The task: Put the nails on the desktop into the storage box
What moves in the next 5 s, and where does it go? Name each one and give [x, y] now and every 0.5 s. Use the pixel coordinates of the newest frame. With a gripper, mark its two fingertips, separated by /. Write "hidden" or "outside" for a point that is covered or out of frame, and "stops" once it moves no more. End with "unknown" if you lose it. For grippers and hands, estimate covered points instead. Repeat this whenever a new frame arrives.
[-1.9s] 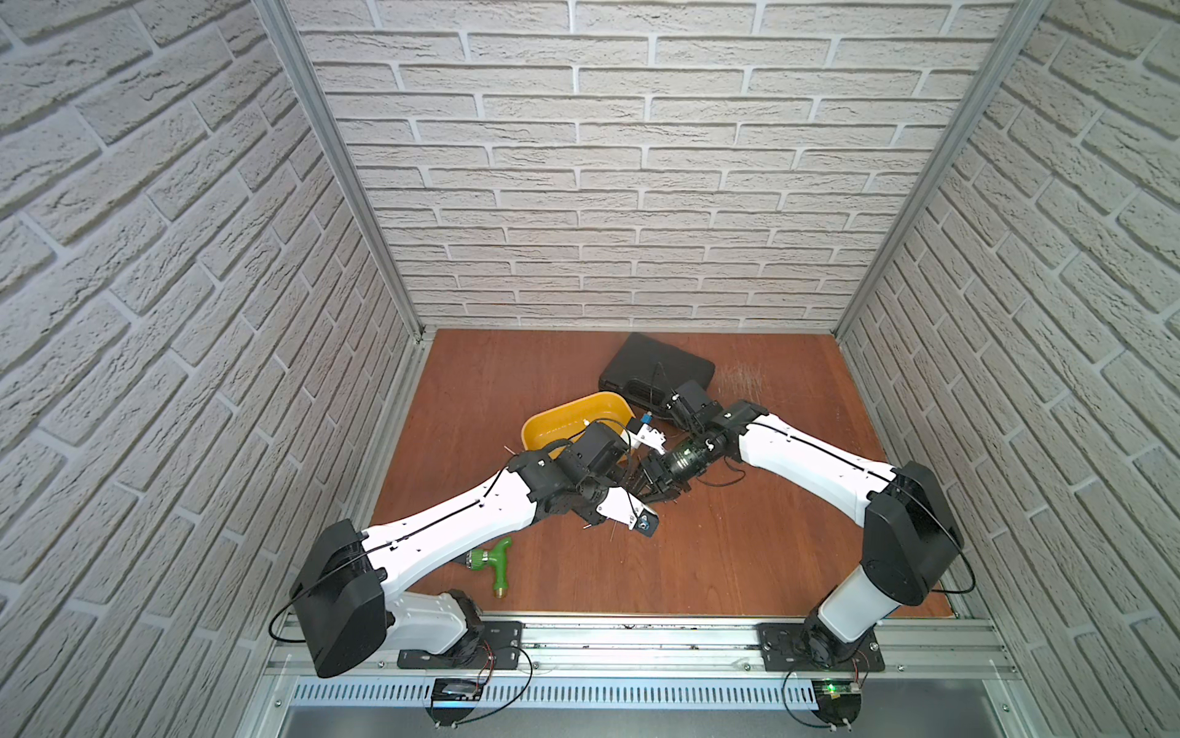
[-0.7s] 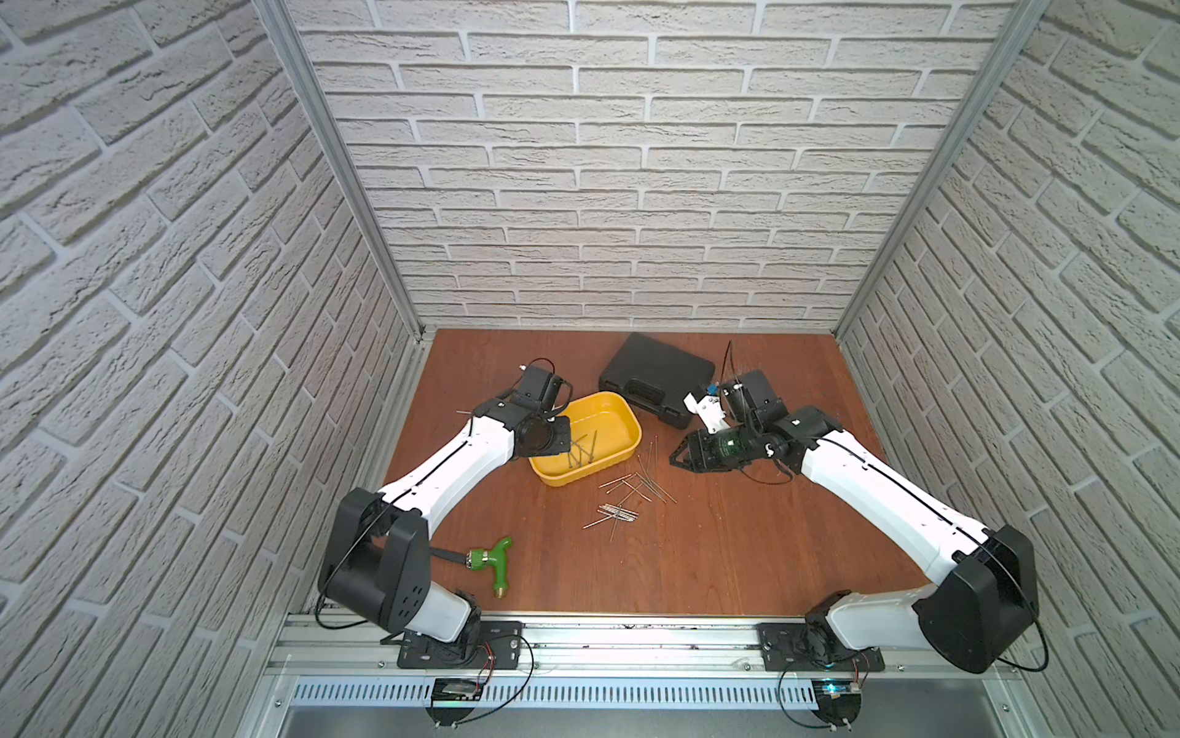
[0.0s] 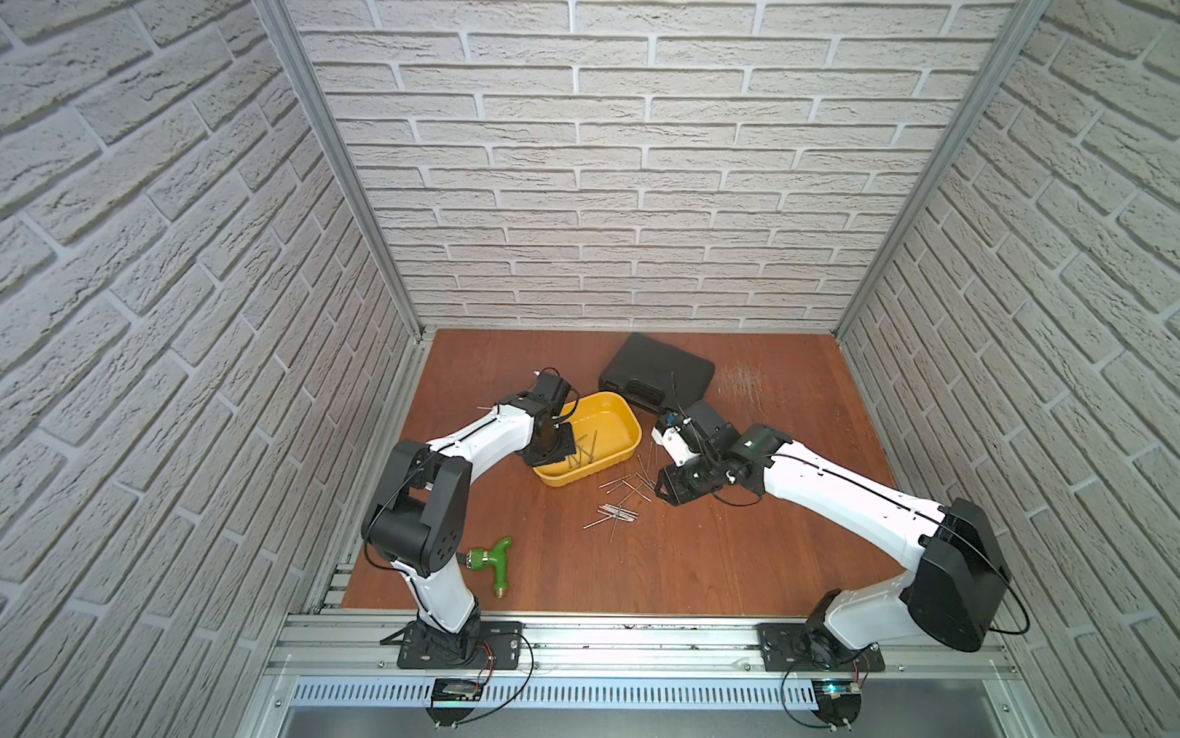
thin steel nail: [656, 483] hidden hidden hidden [656, 483] [655, 482] [642, 471] [631, 461] [629, 457] [626, 455] [597, 451]
robot's left gripper: [558, 456]/[560, 455] [559, 460]/[565, 458] [558, 447]/[573, 444] [551, 450]/[573, 446] [551, 458]/[572, 454] [550, 461]/[573, 457] [567, 455]/[595, 449] [602, 442]/[625, 438] [617, 445]/[639, 442] [633, 443]/[635, 443] [592, 437]/[594, 437]
robot's right gripper: [657, 493]/[672, 487] [658, 517]/[673, 508] [658, 506]/[673, 497] [668, 500]/[682, 491] [668, 502]/[679, 494] [673, 500]/[674, 499] [670, 490]/[671, 490] [638, 476]/[639, 476] [632, 468]/[633, 468] [630, 457]/[630, 457] [644, 460]/[661, 457]

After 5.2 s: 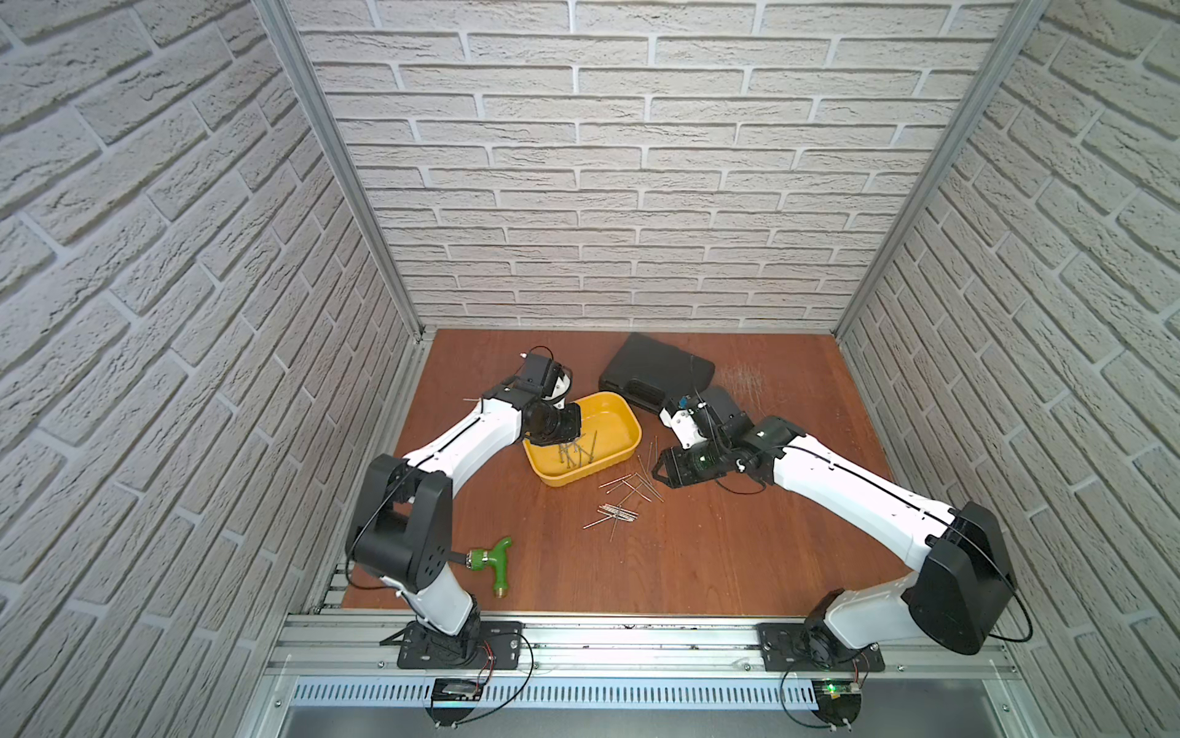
thin steel nail: [649, 487] [649, 487] hidden hidden hidden [651, 480] [639, 470] [632, 463] [627, 456] [598, 453] [577, 451]
robot's left gripper: [578, 434]/[580, 433] [573, 443]/[575, 443] [563, 445]/[580, 443] [557, 447]/[576, 444] [557, 454]/[576, 450] [575, 451]/[595, 444] [604, 435]/[623, 428] [620, 441]/[636, 436] [634, 436]/[636, 436] [595, 433]/[596, 432] [578, 436]/[580, 435]
robot's right gripper: [654, 475]/[672, 471] [656, 503]/[675, 493] [658, 513]/[674, 501] [656, 506]/[665, 499] [661, 503]/[663, 501] [669, 503]/[670, 502] [639, 475]/[641, 474] [630, 466]/[632, 465] [627, 463]/[633, 462] [641, 467]/[671, 456] [645, 496]/[676, 479]

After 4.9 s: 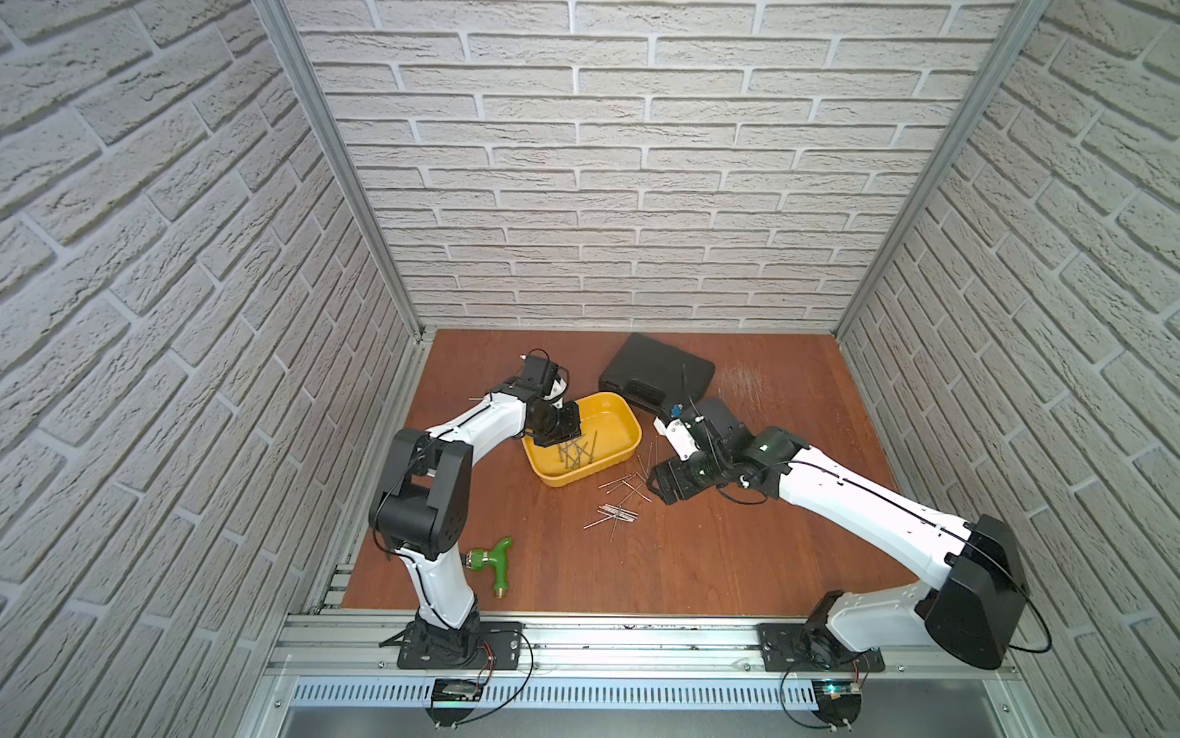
robot's left gripper: [579, 434]/[581, 433] [575, 441]/[585, 438] [570, 437]/[587, 434] [576, 459]/[595, 457] [575, 465]/[593, 462] [574, 462]/[593, 459] [588, 452]/[605, 448] [592, 450]/[614, 452] [587, 458]/[608, 460] [575, 461]/[597, 461] [573, 462]/[594, 462]
robot's right gripper: [649, 485]/[681, 469] [633, 527]/[660, 508] [638, 510]/[661, 498] [651, 497]/[669, 489] [650, 490]/[660, 485] [666, 497]/[667, 497] [658, 478]/[659, 477] [671, 500]/[682, 493] [665, 494]/[676, 487] [663, 494]/[672, 487] [664, 488]/[665, 487]

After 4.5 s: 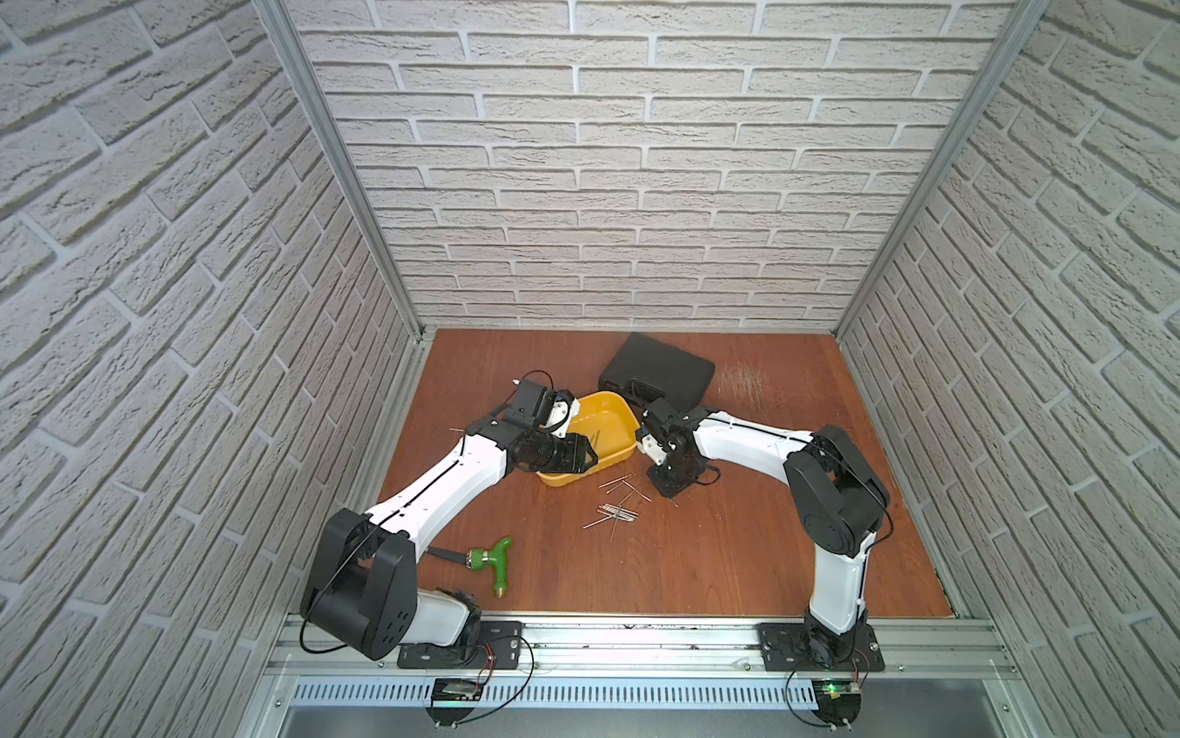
robot's left gripper: [575, 461]/[597, 461] [573, 462]/[594, 462] [576, 461]/[597, 462] [599, 459]/[616, 483] [597, 468]/[608, 501] [579, 461]/[597, 492] [573, 459]/[593, 489] [572, 460]/[592, 489] [587, 457]/[603, 487] [619, 452]/[618, 487] [629, 461]/[622, 484]
robot's right gripper: [663, 494]/[672, 487] [664, 488]/[665, 487] [651, 476]/[652, 475] [655, 475]/[658, 475] [652, 513]/[665, 507] [642, 496]/[656, 487] [639, 495]/[650, 486] [645, 492]/[646, 491] [662, 492]/[663, 492] [645, 492]/[646, 492] [637, 490]/[637, 489]

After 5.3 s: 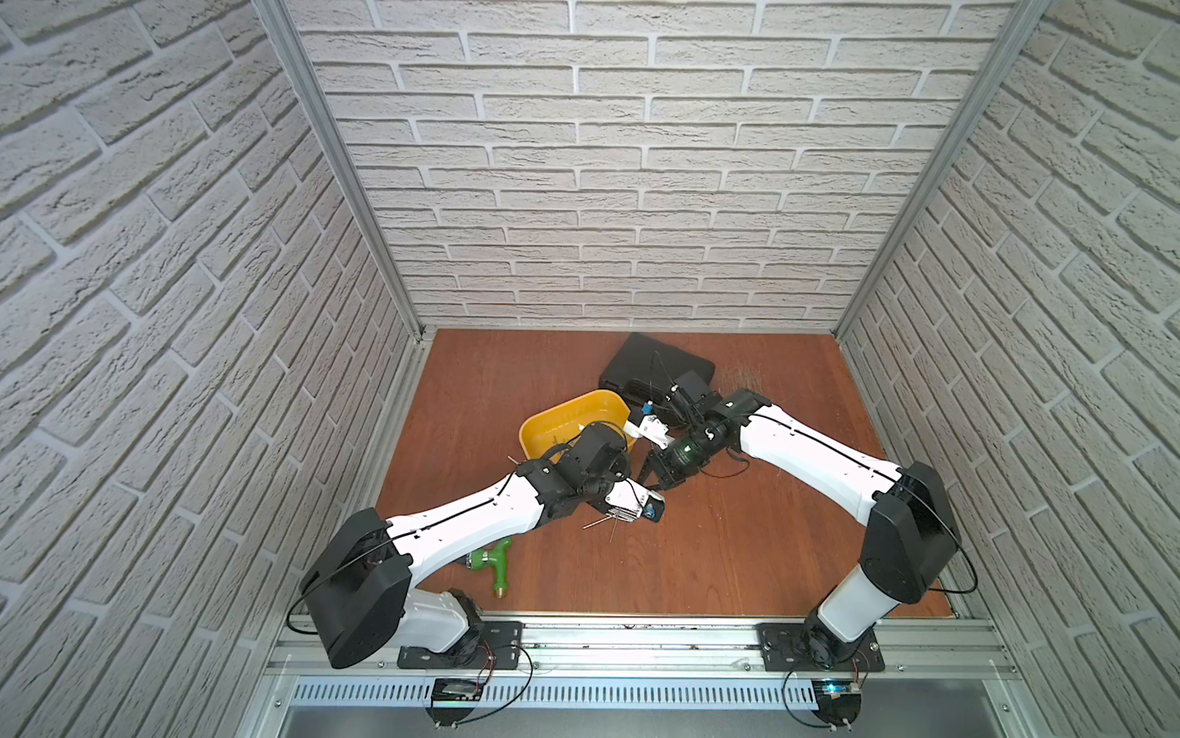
robot's left gripper: [629, 471]/[627, 476] [630, 475]/[629, 478] [580, 433]/[582, 434] [555, 447]/[557, 446] [558, 450]/[560, 449] [555, 457]/[563, 454] [552, 443]/[567, 438] [545, 459]/[563, 453] [535, 466]/[555, 460] stops
robot's right gripper: [637, 490]/[638, 490] [652, 461]/[664, 459] [681, 432]/[696, 432] [660, 454]/[675, 451] [651, 482]/[667, 474] [653, 499]/[669, 490] [642, 514]/[657, 502] [632, 516]/[647, 503] [607, 532]/[629, 526] [604, 529]/[625, 526] [617, 523]/[618, 523]

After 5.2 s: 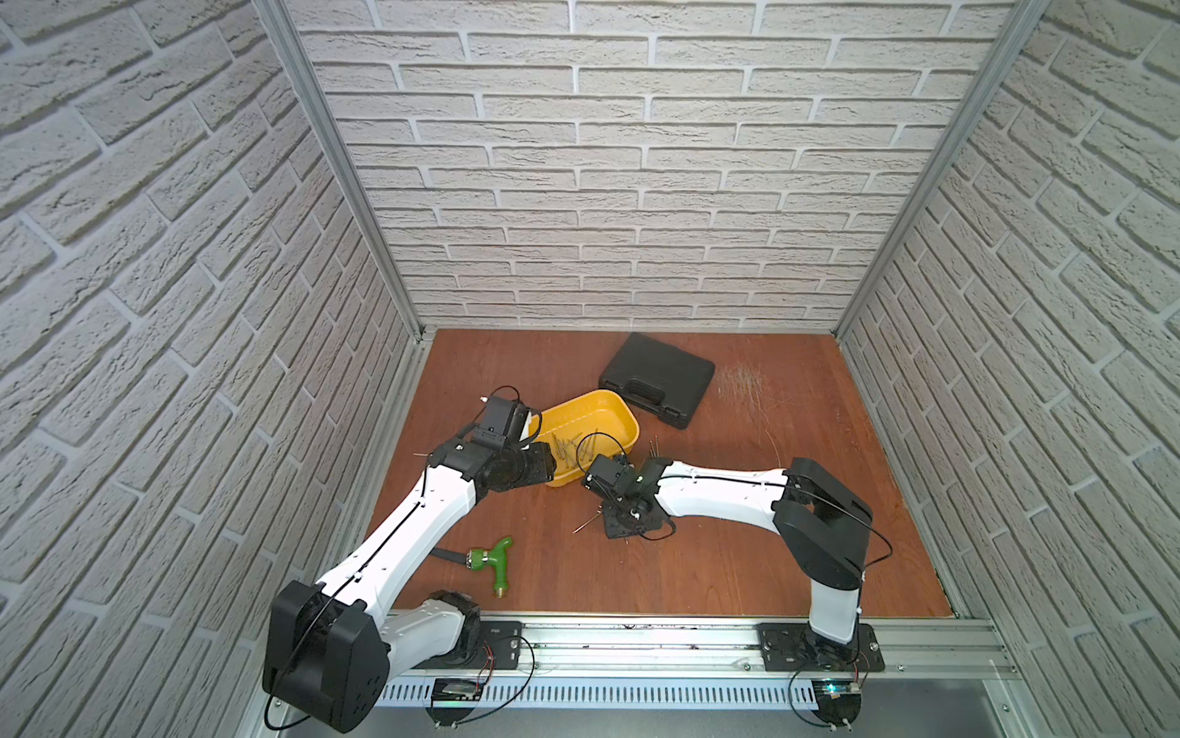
robot's left gripper: [530, 470]/[554, 465] [560, 452]/[586, 467] [590, 448]/[601, 498] [615, 454]/[610, 495] [623, 473]/[614, 498] [624, 489]/[622, 492] [617, 491]/[617, 494] [577, 438]/[579, 439] [558, 449]/[560, 449] [555, 454]/[562, 452] [553, 448]/[577, 448]
robot's right gripper: [623, 524]/[624, 524] [650, 486]/[651, 486] [630, 496]/[631, 496] [625, 497]/[625, 497] [623, 499]/[624, 499] [624, 500]/[624, 501] [647, 461]/[655, 466] [688, 434]/[701, 438] [664, 461]/[679, 457] [649, 499]/[666, 488] [647, 498]/[663, 485]

